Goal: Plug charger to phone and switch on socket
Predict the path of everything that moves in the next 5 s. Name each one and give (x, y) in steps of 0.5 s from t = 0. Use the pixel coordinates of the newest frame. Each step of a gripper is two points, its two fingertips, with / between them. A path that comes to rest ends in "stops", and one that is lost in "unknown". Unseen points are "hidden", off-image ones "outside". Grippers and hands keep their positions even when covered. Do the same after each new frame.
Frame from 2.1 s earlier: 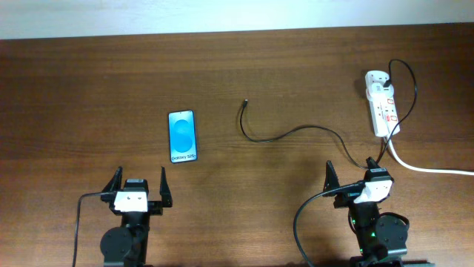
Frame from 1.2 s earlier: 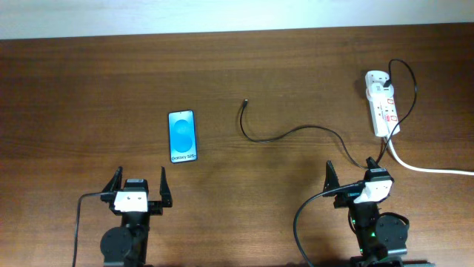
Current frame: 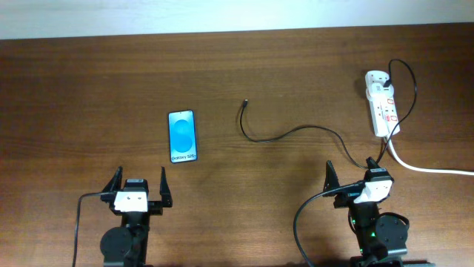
robot's left gripper: (122, 169)/(162, 169) (122, 169)/(162, 169) (123, 169)/(163, 169) (123, 168)/(163, 168) (124, 168)/(164, 169) (125, 168)/(165, 169) (122, 164)/(163, 165) (122, 143)/(163, 145) (143, 133)/(181, 140) (145, 133)/(182, 139) (147, 125)/(184, 125)

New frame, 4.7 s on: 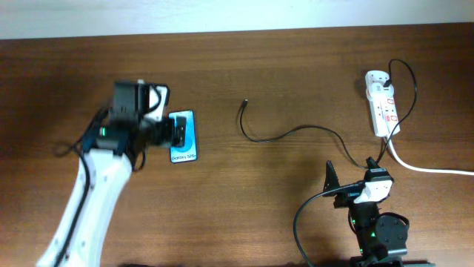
robot's left gripper: (144, 126)/(182, 129) (159, 122)/(195, 122) (165, 131)/(199, 131) (163, 133)/(196, 133) (165, 135)/(198, 135) (165, 132)/(198, 135) (165, 131)/(198, 132) (166, 137)/(198, 136) (163, 137)/(194, 135) (163, 136)/(195, 133) (163, 133)/(195, 130)

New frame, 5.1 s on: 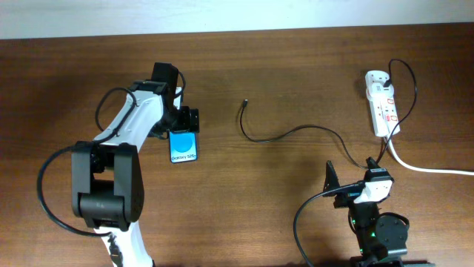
robot's left gripper: (163, 133)/(195, 130) (164, 135)/(196, 132) (165, 138)/(196, 135) (166, 137)/(197, 134) (167, 134)/(198, 131) (167, 135)/(198, 133) (172, 138)/(203, 139) (170, 139)/(201, 135) (172, 140)/(198, 136) stops

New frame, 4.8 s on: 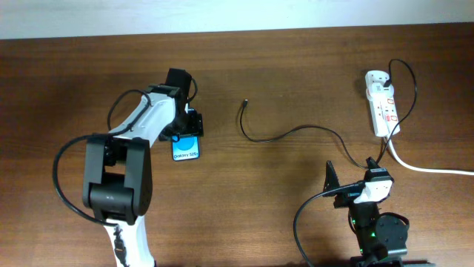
blue-screen smartphone: (184, 134) (188, 127) (194, 122) (211, 122) (222, 119) (226, 118) (226, 118) (212, 118) (198, 118) (202, 106) (226, 97)
robot's left gripper: (173, 138)/(198, 135) (173, 128)/(198, 125) (183, 124)/(207, 117) (209, 130)/(224, 108) (222, 132)/(232, 106) (225, 131)/(234, 104) (225, 131)/(234, 104) (215, 135)/(226, 110) (188, 137)/(203, 116) (189, 109)/(207, 87) (220, 105)/(238, 83)
robot's right gripper: (329, 162)/(367, 158) (329, 162)/(367, 158) (329, 162)/(367, 158) (329, 162)/(367, 158) (329, 162)/(367, 158) (329, 162)/(367, 158) (329, 162)/(367, 158) (325, 163)/(363, 157) (318, 154)/(355, 143) (296, 135)/(326, 117) (279, 126)/(293, 119)

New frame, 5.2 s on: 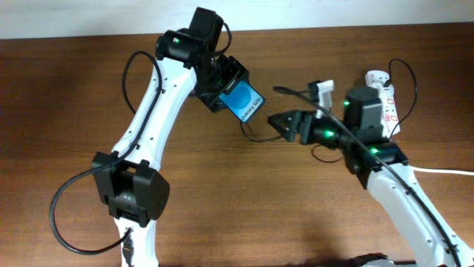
blue-screen smartphone: (238, 96) (242, 99) (248, 106) (253, 112) (254, 113) (255, 114) (269, 106) (292, 93) (292, 82) (283, 71) (289, 66)
robot's left gripper: (228, 104)/(246, 82) (233, 109)/(248, 84) (241, 118)/(258, 93) (245, 120)/(263, 97) (245, 120)/(263, 96) (245, 121)/(264, 94) (241, 122)/(265, 92) (221, 95)/(249, 76) (243, 73)/(259, 62) (249, 67)/(261, 53) (250, 59)/(261, 43)
robot's right gripper: (269, 119)/(284, 118) (251, 110)/(267, 115) (250, 108)/(262, 113) (251, 112)/(258, 115) (253, 113)/(255, 113) (254, 113)/(255, 113) (266, 109)/(266, 110) (291, 100)/(292, 100) (309, 86)/(309, 86) (281, 74)/(281, 74) (285, 71)/(285, 71)

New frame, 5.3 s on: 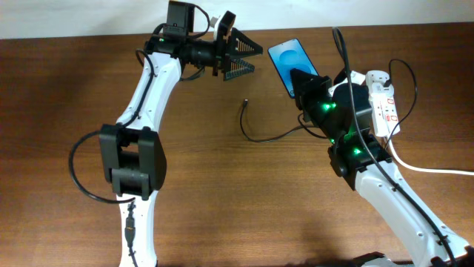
blue-screen smartphone: (294, 68) (283, 68) (288, 64) (287, 61) (288, 57) (282, 53) (265, 46) (236, 53) (199, 64) (176, 63) (178, 72)
robot's left gripper: (254, 66)/(261, 49) (272, 69)/(278, 47) (280, 62)/(290, 38) (290, 58)/(297, 42) (295, 53)/(296, 50) (295, 52)/(296, 50) (290, 46)/(290, 45) (228, 43)/(229, 42) (219, 61)/(220, 61) (184, 57)/(185, 57) (185, 68)/(185, 67)
robot's right gripper: (294, 73)/(294, 73) (281, 73)/(281, 73) (285, 68)/(285, 68) (284, 65)/(284, 65) (284, 62)/(284, 62) (285, 61)/(285, 61) (284, 53)/(282, 72) (280, 79)/(295, 105) (262, 94)/(292, 100) (236, 109)/(259, 113) (236, 110)/(250, 114)

